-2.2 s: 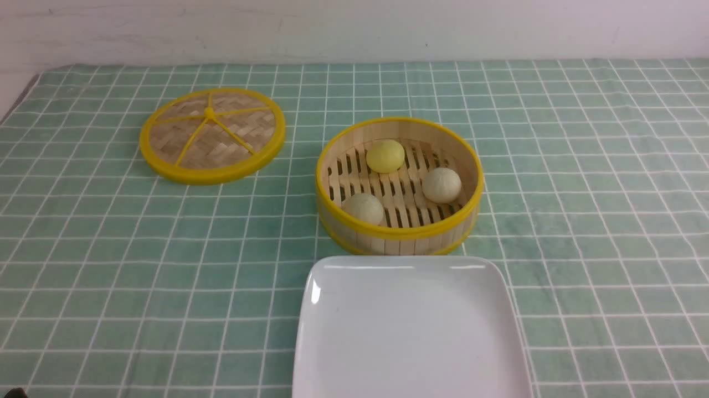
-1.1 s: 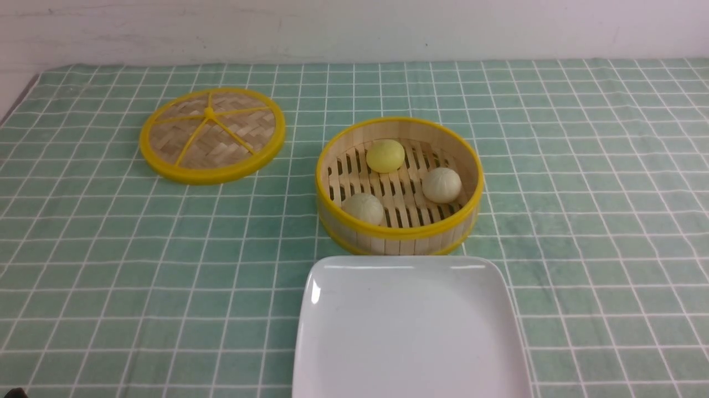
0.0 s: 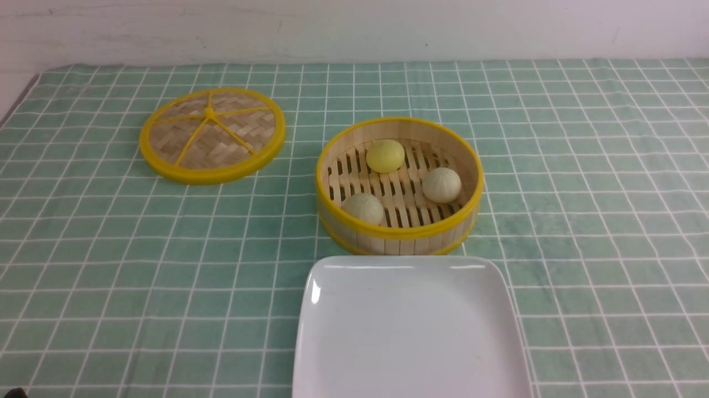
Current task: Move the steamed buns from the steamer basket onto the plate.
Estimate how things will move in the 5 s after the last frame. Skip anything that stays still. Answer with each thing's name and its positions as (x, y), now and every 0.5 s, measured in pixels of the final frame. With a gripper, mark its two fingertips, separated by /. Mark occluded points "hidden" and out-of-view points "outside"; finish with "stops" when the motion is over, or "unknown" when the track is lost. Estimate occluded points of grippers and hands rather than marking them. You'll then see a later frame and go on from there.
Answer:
robot's left gripper: outside outside outside (7, 360)/(23, 346) (1, 349)/(13, 335) outside (51, 274)/(92, 267) (136, 218)/(175, 219) (136, 198)/(175, 199) (127, 189)/(168, 191) (126, 185)/(166, 188)
robot's right gripper: outside outside outside outside outside outside (633, 152)/(649, 137) (548, 160)/(563, 140) (481, 153)/(498, 134) (475, 154)/(489, 139) (460, 177)/(475, 161)

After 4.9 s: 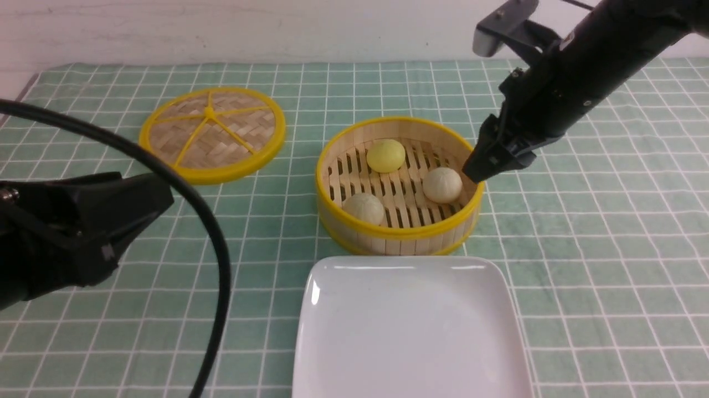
pale steamed bun: (442, 185) (442, 185) (442, 185) (443, 184) (444, 184) (458, 204) (482, 237) (505, 271) (494, 282) (475, 287) (470, 289)
robot's right gripper: (466, 175)/(480, 159) (439, 163)/(459, 142) (432, 181)/(450, 158) (433, 184)/(451, 160) (435, 194)/(451, 172) (448, 164)/(449, 163) (514, 42)/(515, 41) (524, 249)/(525, 248) (475, 276)/(476, 275) (468, 288)/(469, 286) (462, 289)/(472, 271)

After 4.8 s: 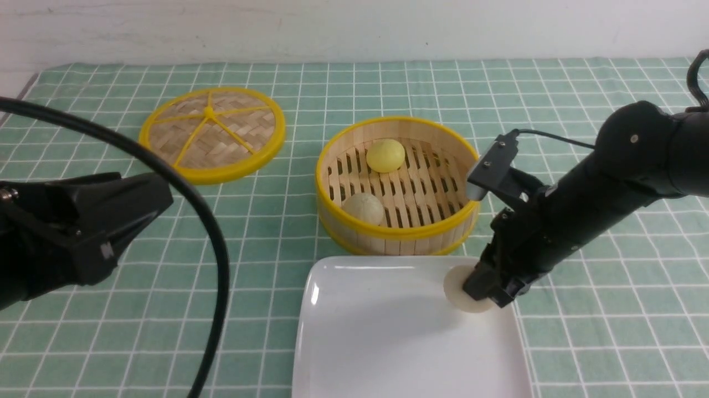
robot's left gripper: (125, 185)/(166, 187) (123, 183)/(164, 185) (124, 184)/(165, 186) (155, 194)/(192, 193) (219, 132)/(248, 128) (230, 138)/(257, 139) (224, 119)/(252, 122) (244, 113)/(272, 118) (316, 131)/(345, 137) (344, 165)/(370, 174) (353, 183)/(377, 195)
robot's right gripper: (466, 292)/(471, 283) (455, 280)/(471, 256) (438, 176)/(460, 149) (408, 135)/(429, 113) (405, 129)/(425, 104) (394, 144)/(413, 120) (430, 36)/(454, 6) outside outside outside outside

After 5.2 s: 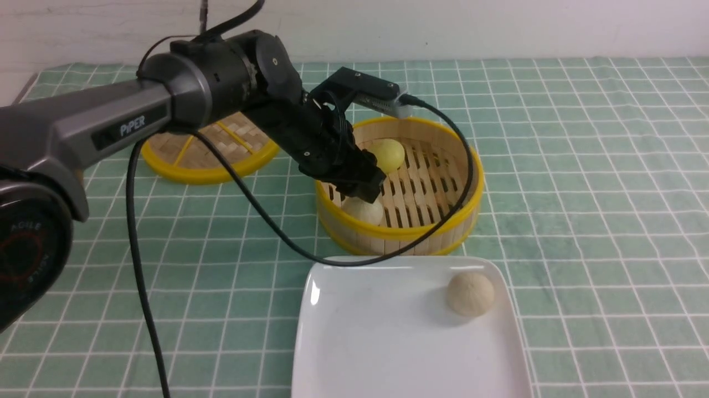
pale steamed bun: (362, 211) (363, 211) (365, 210) (351, 158) (339, 137) (360, 204) (398, 264) (414, 283) (411, 291) (407, 298) (403, 300)
robot's left gripper: (352, 183)/(376, 195) (351, 195)/(375, 207) (360, 205)/(375, 212) (366, 173)/(368, 174) (303, 97)/(306, 98) (382, 206)/(384, 208) (401, 248)/(403, 249) (417, 272)/(419, 273) (416, 283)/(418, 284) (397, 285)/(425, 304) (398, 132)/(437, 156)

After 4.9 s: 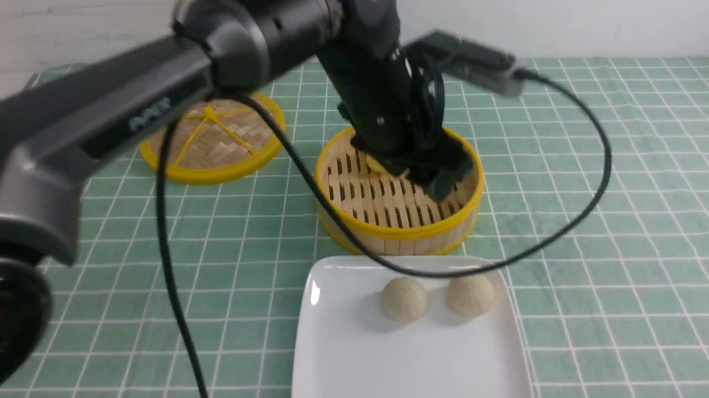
yellow steamed bun: (385, 156) (385, 156) (385, 156) (385, 156) (385, 156) (388, 157) (387, 146) (355, 19) (320, 47) (337, 241) (344, 271)
robot's left gripper: (406, 170)/(443, 193) (322, 32)/(365, 58) (359, 98)/(383, 106) (377, 124)/(401, 133) (375, 136)/(397, 145) (378, 146)/(397, 153) (389, 132)/(391, 133) outside outside (336, 235)/(338, 236) (344, 262)/(346, 262)

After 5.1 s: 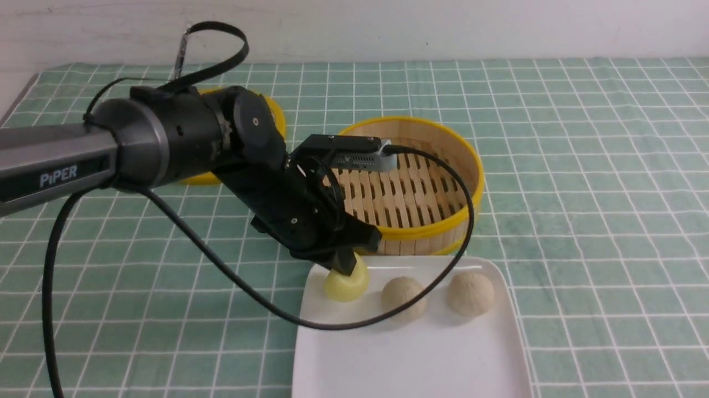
yellow steamed bun: (346, 277) (353, 301) (352, 320) stops
robot's left gripper: (348, 266)/(350, 266) (355, 287)/(358, 287) (344, 308)/(367, 311) (334, 168)/(375, 179) outside outside outside outside outside outside (84, 236)/(120, 241)

